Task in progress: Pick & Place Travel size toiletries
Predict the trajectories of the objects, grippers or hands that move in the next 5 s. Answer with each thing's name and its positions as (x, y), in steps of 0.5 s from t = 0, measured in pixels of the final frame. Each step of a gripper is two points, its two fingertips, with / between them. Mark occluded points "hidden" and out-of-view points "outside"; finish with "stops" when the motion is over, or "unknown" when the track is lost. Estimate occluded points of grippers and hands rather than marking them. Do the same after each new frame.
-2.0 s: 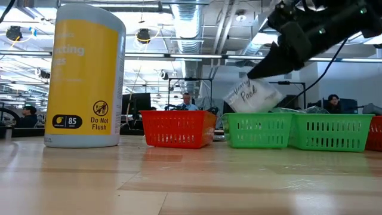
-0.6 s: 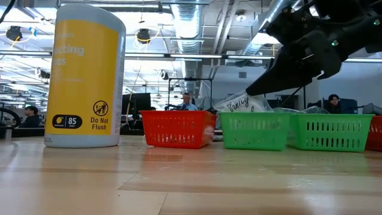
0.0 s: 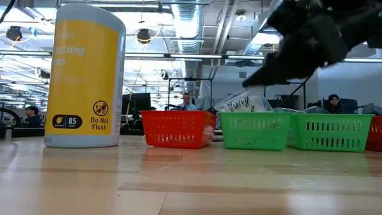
clear vanity pack bag: (248, 113) (254, 122) (254, 127) (254, 131) stops
clear bag of cotton swabs: hidden hidden hidden hidden hidden hidden hidden hidden hidden (168, 123) (184, 96)
robot's left gripper: outside outside (192, 16)/(194, 16) (186, 60)/(188, 59) (179, 86)/(181, 85) (185, 111)/(188, 110) (180, 124)/(185, 123) (178, 128)/(184, 128) (179, 134)/(182, 134) (181, 132)/(181, 132) (191, 93)/(191, 93)
robot's right gripper: (248, 84)/(243, 87) (254, 63)/(246, 72) (243, 42)/(236, 51) (241, 42)/(235, 49) (237, 64)/(233, 67) (240, 71)/(236, 73) (244, 77)/(239, 79) stops

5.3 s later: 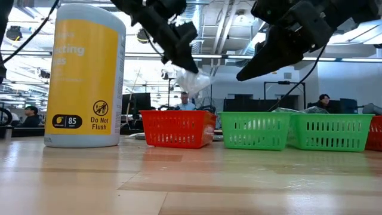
clear bag of cotton swabs: (193, 81) (201, 62) (201, 50) (198, 37) (196, 23) (197, 23) (207, 39) (230, 66) (254, 92) (254, 92) (256, 96)
robot's left gripper: (197, 73)/(197, 73) (202, 50)/(202, 50) (204, 39)/(204, 39) (201, 18)/(201, 18) (198, 13)/(198, 13) (198, 13)/(198, 13) stops
robot's right gripper: (240, 77)/(237, 79) (225, 74)/(227, 79) (208, 53)/(212, 61) (202, 39)/(206, 46) (199, 20)/(202, 28) (201, 26)/(201, 27) (213, 42)/(213, 42) (256, 75)/(256, 75) (264, 93)/(264, 93) stops

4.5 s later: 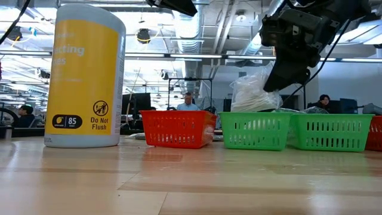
clear bag of cotton swabs: (254, 92) (256, 96) (250, 110) (250, 110) (253, 117) stops
robot's right gripper: (265, 92)/(265, 93) (265, 91)/(265, 94) (262, 93)/(263, 95) (261, 82)/(261, 84) (253, 98)/(254, 100) (257, 106)/(259, 106) (268, 114)/(270, 114) (269, 116)/(274, 116) (269, 118)/(277, 119) (271, 126)/(278, 127) (266, 141)/(271, 141)

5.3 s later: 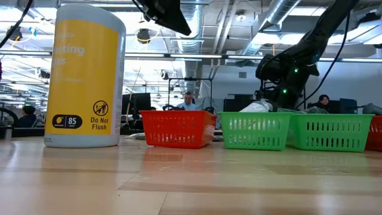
clear vanity pack bag: hidden (250, 117) (248, 87) (253, 73) (259, 88) (260, 93) (254, 100) (251, 109) (252, 113) stops
robot's left gripper: (190, 34)/(191, 34) (191, 34)/(192, 34) (193, 31)/(193, 31) (193, 30)/(194, 30) (194, 30)/(195, 29) stops
robot's right gripper: (267, 138)/(267, 138) (264, 112)/(264, 112) (263, 71)/(263, 71) (269, 56)/(269, 56) (275, 66)/(275, 66) (275, 74)/(275, 74) (267, 76)/(267, 76) (269, 85)/(269, 86) (259, 78)/(259, 83) (253, 91)/(255, 94) (257, 102)/(260, 104)

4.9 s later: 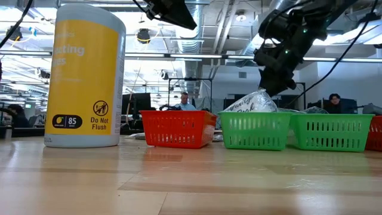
clear bag of cotton balls: hidden hidden hidden hidden hidden hidden (233, 131) (236, 129) (241, 113) (245, 90) (253, 91)
robot's right gripper: (256, 99)/(259, 101) (256, 117)/(260, 118) (257, 133)/(265, 134) (251, 137)/(259, 139) (247, 138)/(253, 140) (244, 138)/(244, 138) (235, 127)/(235, 127) (235, 117)/(235, 117) (236, 101)/(236, 101) (238, 72)/(238, 72) (244, 71)/(244, 71)

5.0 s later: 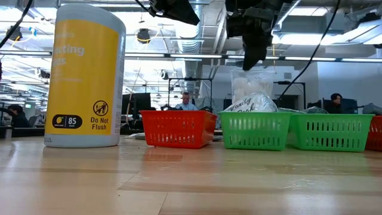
clear bag of cotton balls: (253, 91) (254, 97) (255, 103) (257, 105) (257, 109) (254, 109) (253, 107) (251, 104) stops
robot's right gripper: (244, 71)/(244, 71) (243, 73)/(243, 73) (250, 93)/(250, 93) (248, 88)/(248, 88) (249, 97)/(249, 97) (245, 94)/(245, 94) (245, 94)/(245, 94) (244, 83)/(244, 83) (246, 82)/(245, 87) (237, 69)/(235, 76) (224, 92)/(225, 95)

